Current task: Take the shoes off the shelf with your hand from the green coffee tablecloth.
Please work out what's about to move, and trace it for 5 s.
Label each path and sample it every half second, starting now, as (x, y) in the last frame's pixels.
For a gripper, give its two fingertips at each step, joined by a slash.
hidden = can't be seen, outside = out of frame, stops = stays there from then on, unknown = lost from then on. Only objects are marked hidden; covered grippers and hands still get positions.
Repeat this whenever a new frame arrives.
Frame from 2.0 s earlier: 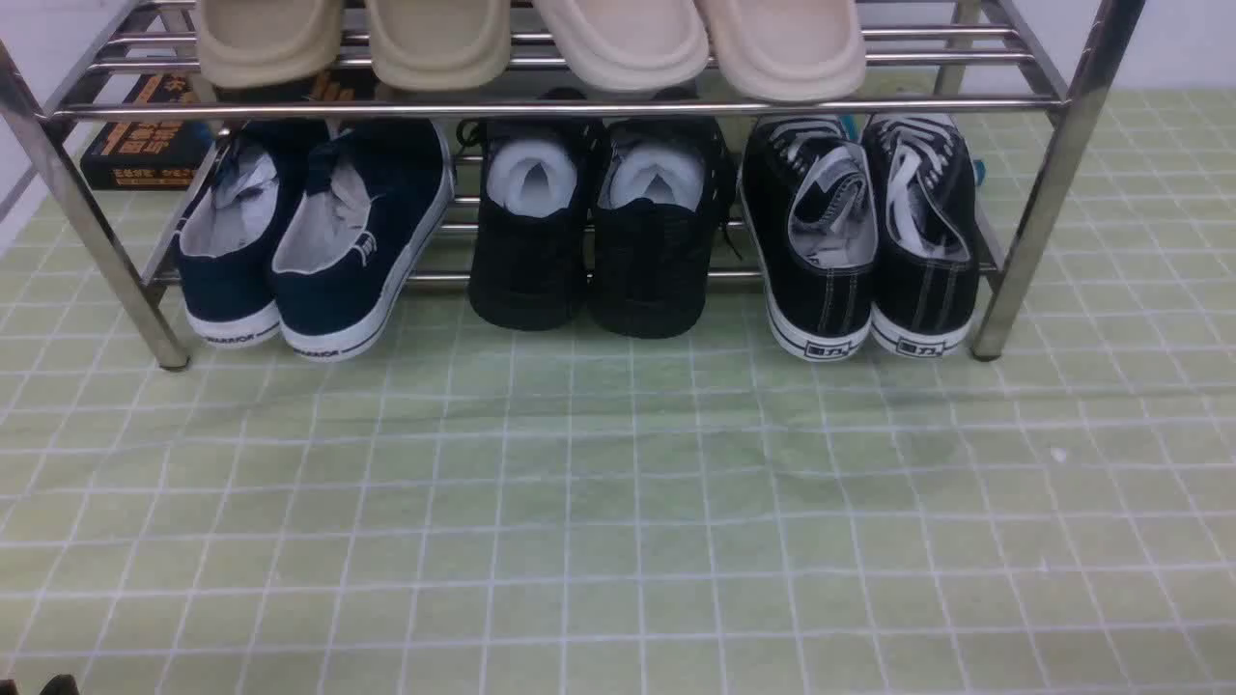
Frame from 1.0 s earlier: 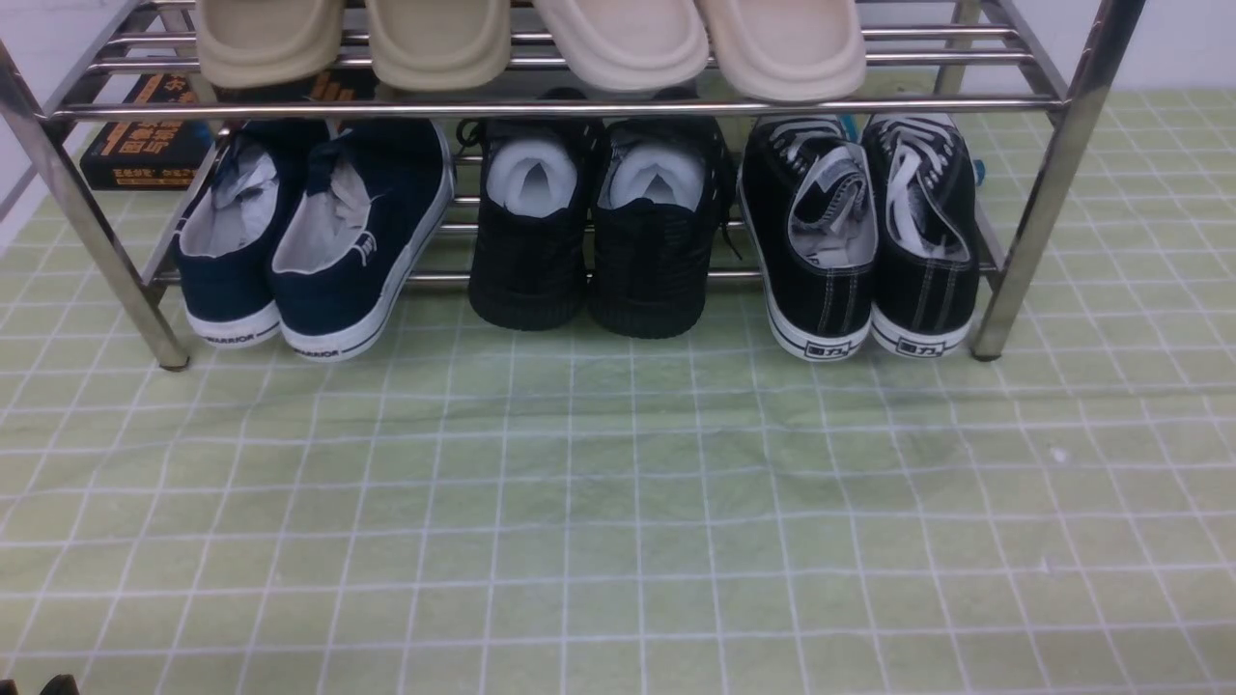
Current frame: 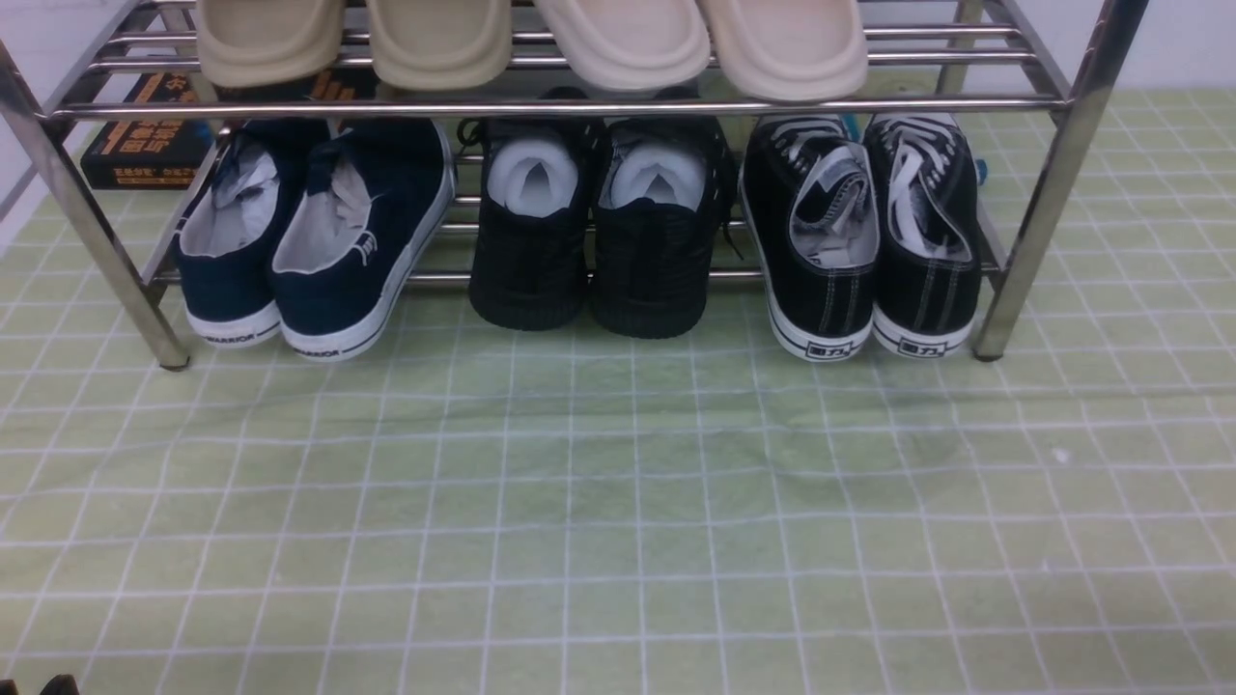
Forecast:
black canvas sneaker with white laces: (809, 228) (809, 228) (809, 228) (809, 228) (809, 228) (819, 230) (854, 226) (811, 251) (796, 569) (762, 549) (728, 529)
robot's right gripper: outside outside (979, 457)/(1012, 444) (779, 289)/(835, 268) (757, 280)/(799, 261) (801, 260)/(803, 259) (831, 234)/(834, 233) (806, 275)/(810, 273) (786, 623)/(790, 619) (637, 561)/(642, 559) (640, 548)/(646, 546)

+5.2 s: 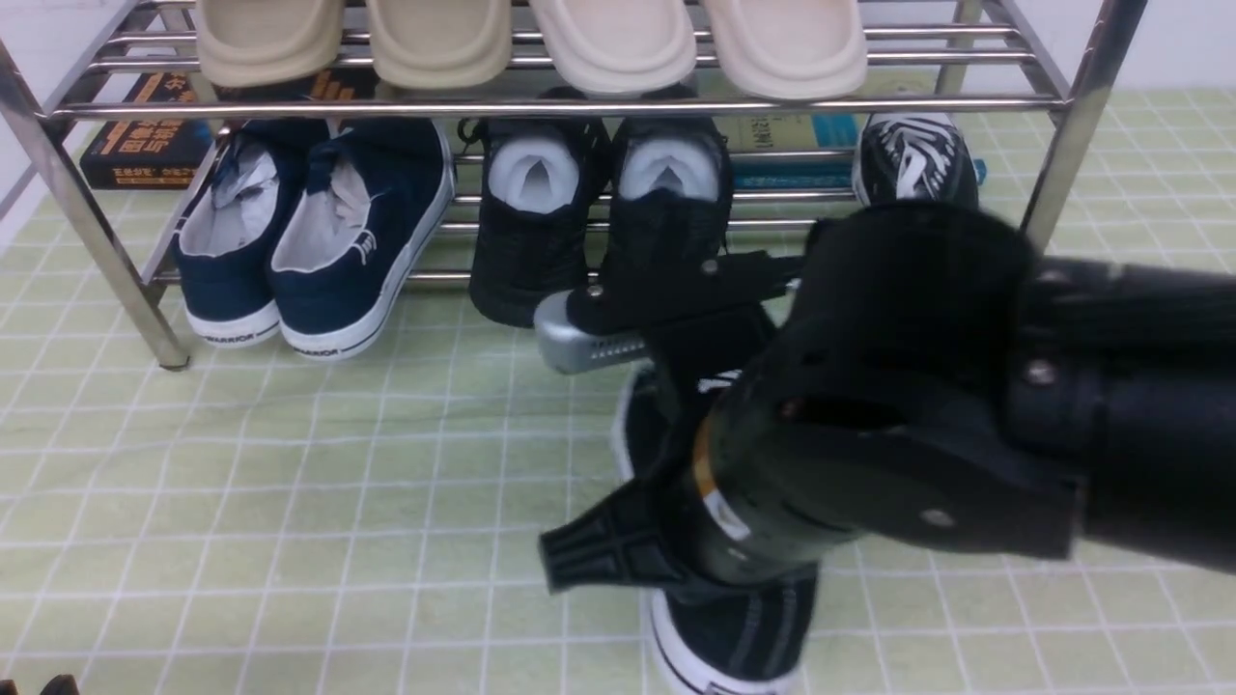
black canvas sneaker with white laces: (715, 521) (687, 523) (660, 525) (641, 540) (628, 536) stops
black canvas sneaker with white laces: (923, 232) (923, 232) (923, 232) (923, 232) (923, 232) (923, 232) (923, 232) (923, 232) (924, 233) (929, 270) (939, 355)
robot's right gripper: (670, 551)/(676, 549) (628, 611)/(635, 608) (587, 562)/(594, 559) (576, 592)/(583, 589) (548, 630)/(595, 616) (612, 413)/(654, 389) (941, 217)/(943, 217) (923, 251)/(970, 240) (862, 260)/(912, 248) (917, 281)/(920, 280) (956, 377)/(961, 375)

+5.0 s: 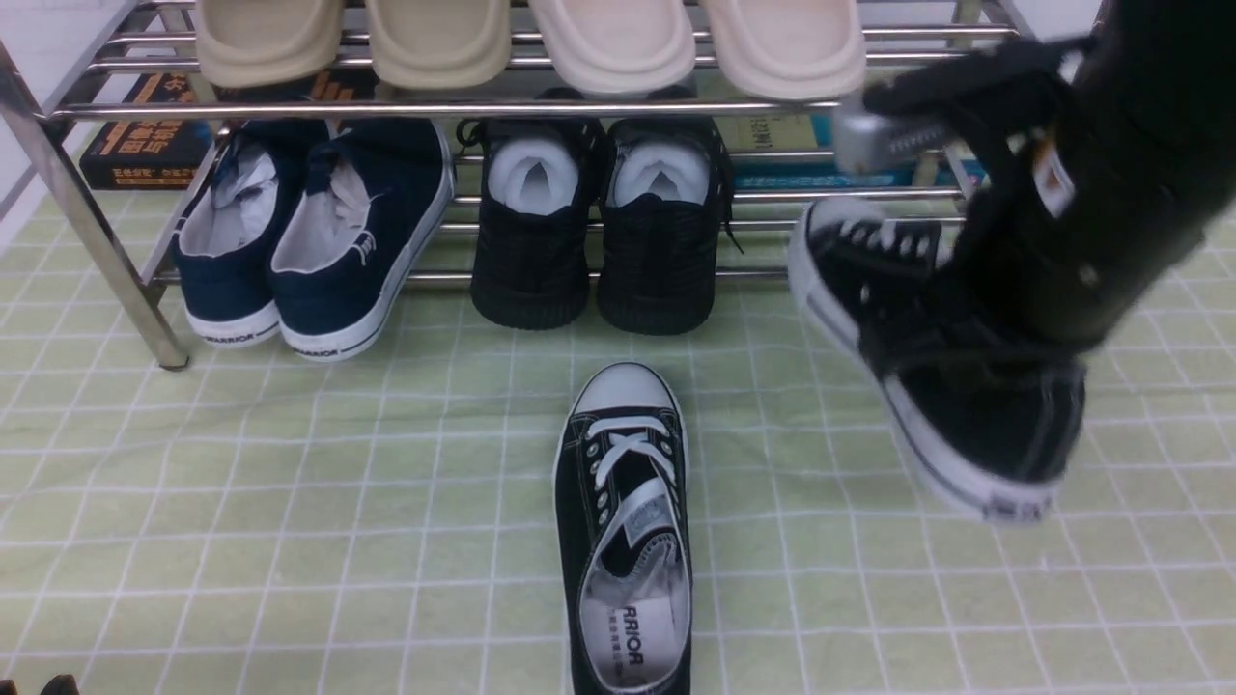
black canvas sneaker with white laces: (939, 355) (879, 483) (835, 501) (791, 520) (780, 525) stops
robot's right gripper: (956, 377)/(961, 375) (881, 527)/(885, 525) (756, 523)/(761, 521) (786, 593)/(793, 590) (713, 628)/(772, 607) (808, 487)/(843, 449) outside outside outside outside outside

